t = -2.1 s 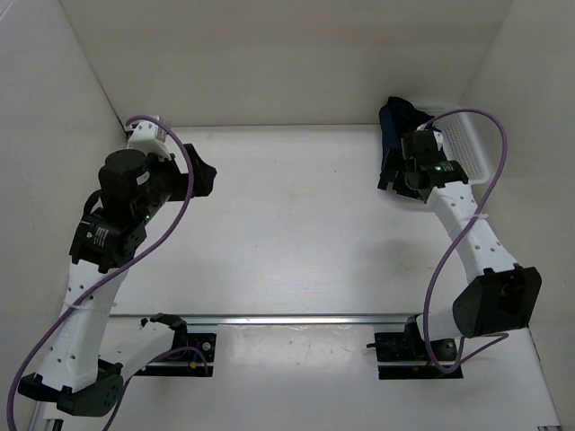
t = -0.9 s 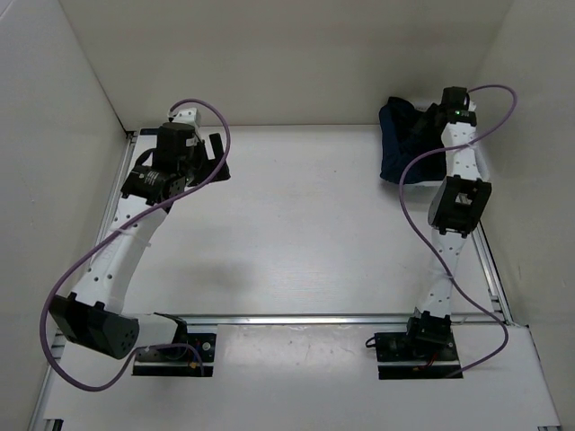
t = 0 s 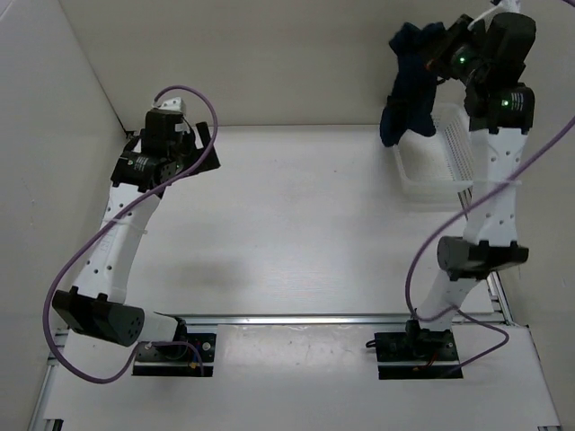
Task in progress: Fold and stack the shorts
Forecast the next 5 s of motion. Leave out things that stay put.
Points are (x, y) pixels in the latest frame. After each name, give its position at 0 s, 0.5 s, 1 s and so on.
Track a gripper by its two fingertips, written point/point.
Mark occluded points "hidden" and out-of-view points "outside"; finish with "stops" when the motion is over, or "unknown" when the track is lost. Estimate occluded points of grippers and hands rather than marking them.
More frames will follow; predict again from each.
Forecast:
navy blue shorts: (411, 83) (319, 176) (305, 236) (302, 251) (300, 237) (305, 175) (307, 179) (302, 227) (301, 233) (303, 228) (299, 203)
robot's left gripper: (183, 167)/(215, 159) (141, 158)/(174, 144) (193, 233)/(220, 220) (221, 294)/(246, 278) (235, 290)/(235, 290) (224, 149)/(224, 149) (201, 228)/(227, 214) (196, 254)/(218, 239) (193, 275)/(211, 258) (207, 262)/(207, 262) (202, 217)/(202, 217)
robot's right gripper: (419, 47)/(420, 48) (346, 91)/(349, 91) (353, 200)/(375, 206) (325, 249)/(354, 251) (334, 243)/(334, 243) (347, 108)/(347, 108) (355, 217)/(371, 219) (364, 266)/(380, 275) (349, 282)/(366, 302) (351, 282)/(357, 295) (366, 226)/(366, 226)

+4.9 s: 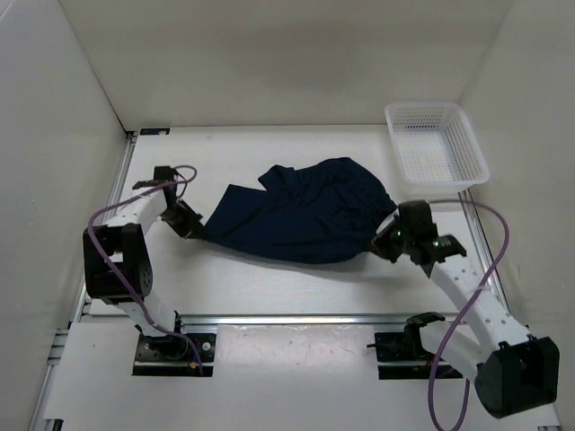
navy blue shorts: (305, 214) (282, 169) (245, 199) (258, 234) (281, 229) (284, 229) (294, 255) (296, 260) (296, 260) (294, 258) (290, 251)
robot's left gripper: (205, 237)/(205, 237) (174, 134)/(174, 134) (87, 119)/(87, 119) (147, 114)/(147, 114) (192, 149)/(192, 149) (197, 157)/(197, 157) (217, 247)/(217, 247) (210, 282)/(239, 269) (217, 292)/(243, 278) (222, 281)/(234, 273) (199, 251)/(222, 236)
robot's right gripper: (365, 245)/(365, 245) (373, 159)/(373, 159) (399, 193)/(399, 192) (376, 198)/(376, 198) (342, 179)/(342, 179) (352, 178)/(353, 178) (379, 210)/(379, 210) (377, 237)/(404, 247) (372, 253)/(395, 265) (372, 256)/(375, 258) (362, 240)/(384, 258)

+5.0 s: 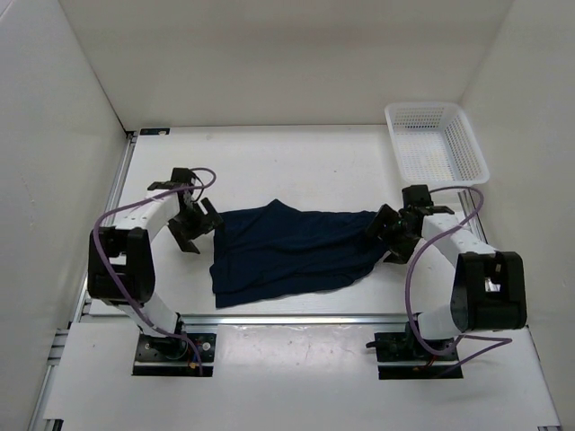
navy blue shorts: (290, 251) (290, 250) (285, 245) (260, 233) (275, 238) stops
robot's left gripper: (199, 251)/(222, 236) (209, 278)/(231, 263) (211, 244)/(212, 244) (237, 193)/(238, 193) (284, 234)/(309, 242) (226, 237)/(236, 234) (235, 254)/(235, 254) (234, 260)/(234, 260) stops
robot's right gripper: (362, 239)/(384, 258) (383, 220)/(409, 238) (387, 223)/(414, 241) (389, 224)/(416, 241) (388, 227)/(416, 244) (315, 228)/(339, 226) (264, 236)/(285, 229) (248, 240)/(268, 236) (253, 240)/(253, 240) (243, 239)/(261, 238) (244, 242)/(249, 241)

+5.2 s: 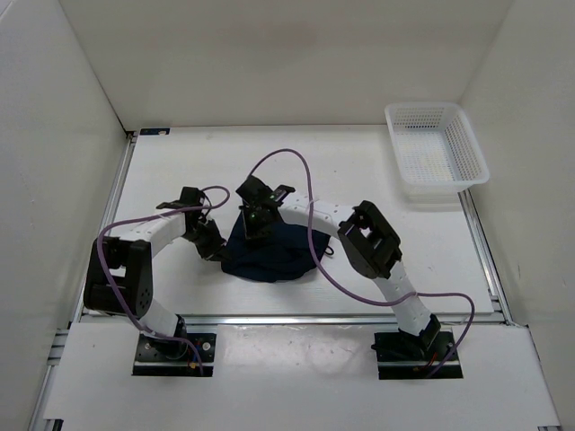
robot's left gripper: (231, 260)/(232, 260) (231, 263)/(231, 263) (231, 265)/(231, 265) (226, 270)/(239, 261) (218, 250)/(242, 235) (201, 251)/(224, 233) (199, 253)/(222, 236) (200, 258)/(223, 241) stops
robot's right gripper: (248, 242)/(248, 242) (277, 207)/(277, 207) (323, 194)/(323, 194) (315, 202)/(325, 204) (264, 237)/(282, 233) (267, 244)/(268, 244) (268, 249)/(277, 246) (275, 256)/(275, 256) (288, 283)/(288, 283) (298, 255)/(310, 251) (284, 249)/(298, 246)

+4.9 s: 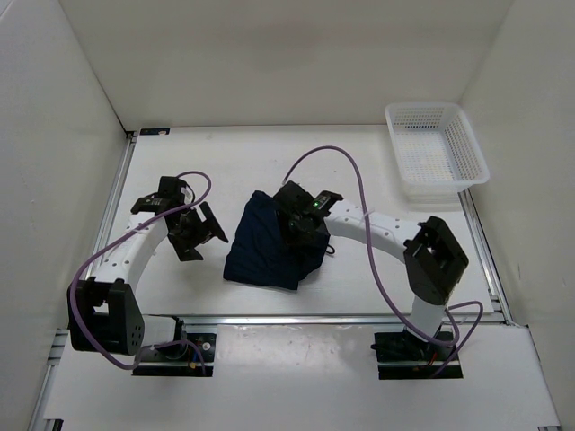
navy blue shorts: (273, 242) (274, 242) (278, 241) (279, 242) (279, 242) (281, 254) (288, 257) (288, 255) stops
robot's left gripper: (203, 257)/(226, 240) (203, 257)/(226, 240) (204, 257)/(227, 241) (211, 256)/(235, 241) (240, 256)/(258, 248) (250, 284)/(264, 280) (259, 240)/(282, 234) (252, 233)/(272, 227) (251, 223)/(273, 217) stops
robot's right gripper: (285, 246)/(299, 243) (289, 248)/(289, 248) (308, 230)/(308, 230) (320, 253)/(331, 251) (309, 248)/(309, 248) (315, 267)/(315, 267) (313, 229)/(314, 229) (327, 225)/(327, 225) (312, 212)/(327, 213) (312, 226)/(329, 227) (319, 227)/(319, 227)

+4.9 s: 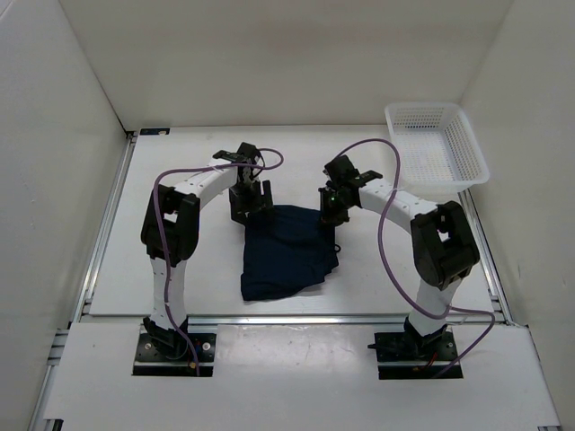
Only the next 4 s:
navy blue shorts: (287, 251) (287, 250) (287, 249) (287, 249) (287, 249) (288, 249) (288, 249) (290, 238) (292, 229)
robot's left gripper: (249, 226)/(272, 221) (247, 225)/(270, 219) (246, 222)/(269, 217) (242, 214)/(267, 208) (230, 210)/(255, 202) (231, 227)/(257, 221) (241, 244)/(266, 239) (250, 231)/(274, 227) (232, 193)/(258, 187)
robot's right gripper: (319, 227)/(320, 228) (320, 210)/(320, 210) (314, 205)/(334, 206) (309, 232)/(327, 231) (321, 269)/(321, 269) (323, 277)/(345, 274) (320, 231)/(320, 231) (313, 234)/(313, 234) (323, 188)/(354, 189)

